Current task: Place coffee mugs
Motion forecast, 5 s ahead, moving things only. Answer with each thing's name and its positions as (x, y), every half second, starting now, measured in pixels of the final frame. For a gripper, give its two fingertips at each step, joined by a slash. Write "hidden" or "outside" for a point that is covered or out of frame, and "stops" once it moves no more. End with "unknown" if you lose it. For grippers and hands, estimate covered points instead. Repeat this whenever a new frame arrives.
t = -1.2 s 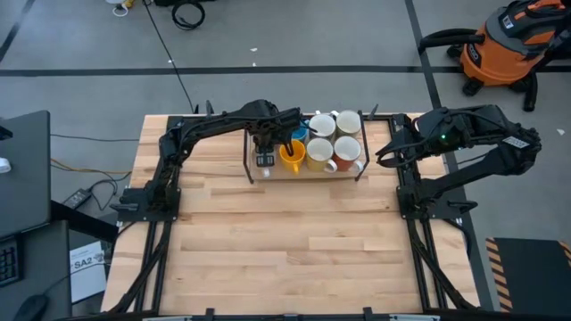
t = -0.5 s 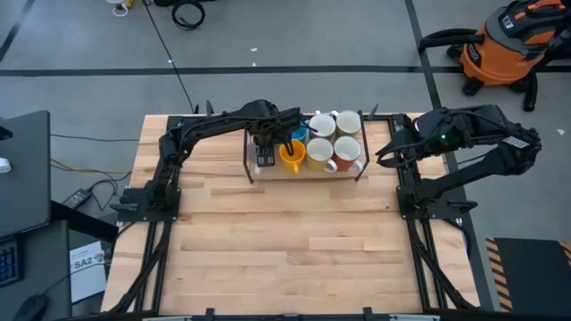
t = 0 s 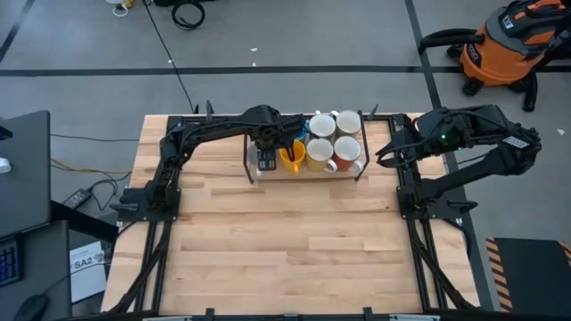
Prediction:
robot's left gripper: (266, 144)/(267, 154) (267, 141)/(267, 151) (275, 134)/(275, 144) (287, 132)/(289, 143) (261, 140)/(264, 153) (252, 145)/(255, 159) (242, 146)/(245, 160) (220, 145)/(225, 158) (274, 195)/(271, 207) (253, 182)/(249, 193) (228, 195)/(223, 206)
robot's right gripper: (376, 163)/(375, 155) (376, 163)/(375, 155) (376, 163)/(375, 155) (383, 159)/(382, 151) (366, 168)/(366, 161) (370, 173)/(370, 166) (366, 176)/(366, 169) stops

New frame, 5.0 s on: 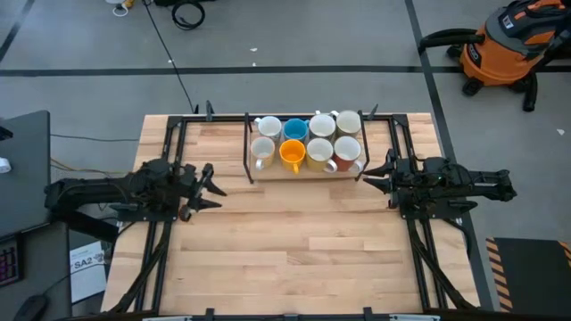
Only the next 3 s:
robot's left gripper: (228, 195)/(223, 206) (212, 195)/(206, 205) (208, 187)/(203, 198) stops

